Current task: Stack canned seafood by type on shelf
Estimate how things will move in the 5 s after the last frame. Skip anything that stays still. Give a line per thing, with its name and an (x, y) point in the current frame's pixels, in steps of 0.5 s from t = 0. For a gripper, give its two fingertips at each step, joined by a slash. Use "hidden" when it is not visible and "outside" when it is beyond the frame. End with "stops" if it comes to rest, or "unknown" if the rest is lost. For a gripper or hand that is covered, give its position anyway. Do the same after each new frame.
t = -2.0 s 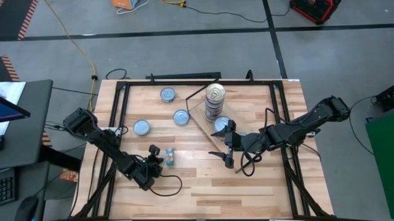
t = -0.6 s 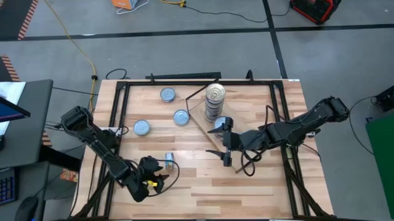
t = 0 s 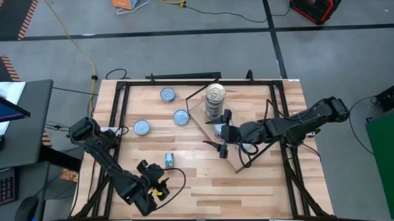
blue-labelled tuna can: (169, 161) (170, 161) (170, 162) (171, 162) (165, 156) (163, 151) (163, 152) (161, 154) (166, 158) (180, 162) (193, 158)
robot's left gripper: (162, 169)/(168, 177) (160, 164)/(169, 173) (161, 155)/(171, 162) (165, 153)/(175, 161) (162, 154)/(167, 166) (170, 151)/(161, 159) (167, 148)/(155, 153) (164, 148)/(156, 149) (164, 151)/(160, 155) (180, 160)/(178, 166) (191, 153)/(190, 159)
robot's right gripper: (203, 141)/(205, 123) (201, 140)/(204, 121) (200, 137)/(202, 119) (200, 138)/(202, 119) (200, 138)/(202, 120) (205, 146)/(206, 128) (208, 155)/(209, 137) (209, 156)/(210, 139) (211, 156)/(212, 138) (212, 155)/(214, 139) (210, 163)/(210, 148)

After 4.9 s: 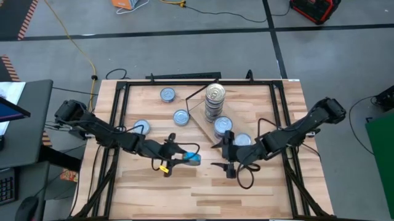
blue-labelled tuna can: (192, 159) (195, 153) (196, 151) (200, 149) (207, 144) (221, 128) (223, 124) stops
robot's left gripper: (190, 154)/(189, 160) (193, 148)/(192, 154) (193, 147)/(193, 154) (193, 143)/(193, 154) (187, 140)/(188, 155) (190, 149)/(191, 164) (189, 148)/(190, 163) stops
robot's right gripper: (211, 164)/(211, 148) (204, 161)/(205, 144) (197, 155)/(198, 142) (198, 153)/(198, 145) (207, 148)/(208, 141) (223, 130)/(225, 124) (224, 123)/(225, 119) (225, 119)/(225, 117) (225, 118)/(227, 117) stops

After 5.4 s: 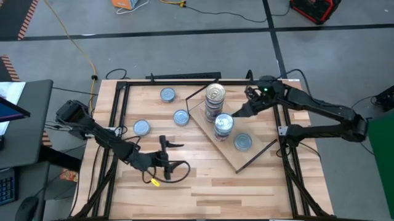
green-labelled tuna can: (181, 117) (181, 117) (181, 117) (181, 117) (181, 117) (181, 117) (181, 117) (181, 117) (181, 118) (178, 124) (171, 141)
robot's left gripper: (184, 146)/(186, 160) (166, 137)/(169, 150) (168, 138)/(171, 152) (185, 135)/(189, 149) (178, 131)/(181, 143) (169, 127)/(174, 137) (176, 122)/(177, 134) (173, 110)/(177, 121) (174, 106)/(178, 117) (173, 116)/(176, 126) (166, 134)/(167, 146)
robot's right gripper: (231, 116)/(234, 115) (235, 130)/(236, 121) (230, 131)/(233, 118) (239, 127)/(243, 115) (233, 137)/(236, 123) (219, 146)/(220, 131) (221, 132)/(225, 117) (217, 118)/(223, 105) (218, 117)/(224, 103) (218, 122)/(224, 107) (218, 124)/(224, 109)

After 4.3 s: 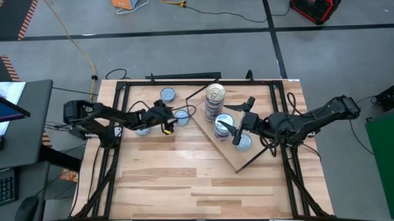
green-labelled tuna can: (181, 118) (174, 134) (166, 151) (166, 151) (166, 150) (163, 151) (168, 154) (174, 157) stops
robot's left gripper: (173, 109)/(177, 119) (168, 127)/(170, 138) (165, 136)/(166, 148) (162, 146)/(162, 159) (163, 150)/(161, 156) (162, 153)/(162, 153) (160, 160)/(160, 160) (158, 166)/(158, 168) (171, 159)/(168, 171) (179, 152)/(172, 162) (172, 146)/(165, 154)
robot's right gripper: (218, 120)/(224, 105) (218, 123)/(224, 108) (217, 128)/(222, 113) (208, 136)/(212, 121) (197, 141)/(199, 126) (199, 140)/(202, 125) (199, 140)/(202, 125) (201, 139)/(204, 124) (215, 133)/(219, 119) (228, 129)/(231, 116) (228, 131)/(231, 118)

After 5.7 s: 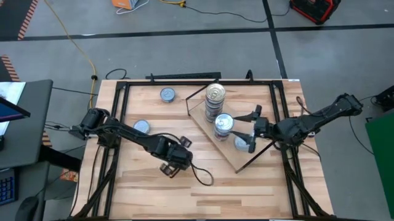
green-labelled tuna can: (176, 156) (204, 151) (231, 145) (238, 144) (244, 142) stops
robot's left gripper: (184, 154)/(181, 159) (219, 150)/(218, 155) (230, 145)/(229, 150) (235, 144)/(234, 149) (244, 142)/(243, 146) (243, 143)/(241, 147) (242, 142)/(239, 150) (244, 141)/(241, 149) (242, 141)/(238, 149) (243, 140)/(240, 149) (242, 144)/(238, 153)
robot's right gripper: (231, 132)/(234, 118) (242, 131)/(244, 117) (249, 137)/(249, 122) stops

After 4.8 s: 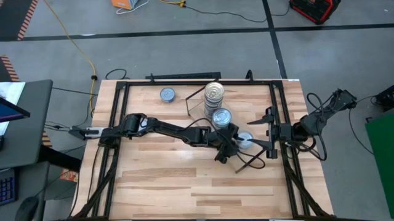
silver pull-tab can: (167, 95) (167, 95) (167, 95) (167, 95) (168, 94) (168, 94) (167, 94) (167, 96) (165, 103) (163, 102) (169, 115)
robot's left gripper: (242, 140)/(239, 149) (235, 146)/(231, 155) (190, 158)/(186, 167) (166, 126)/(168, 135) (168, 98)/(169, 106) (168, 92)/(168, 99) (172, 89)/(172, 96) (168, 100)/(167, 107) (169, 117)/(169, 125) (160, 94)/(161, 102) (164, 114)/(164, 121)

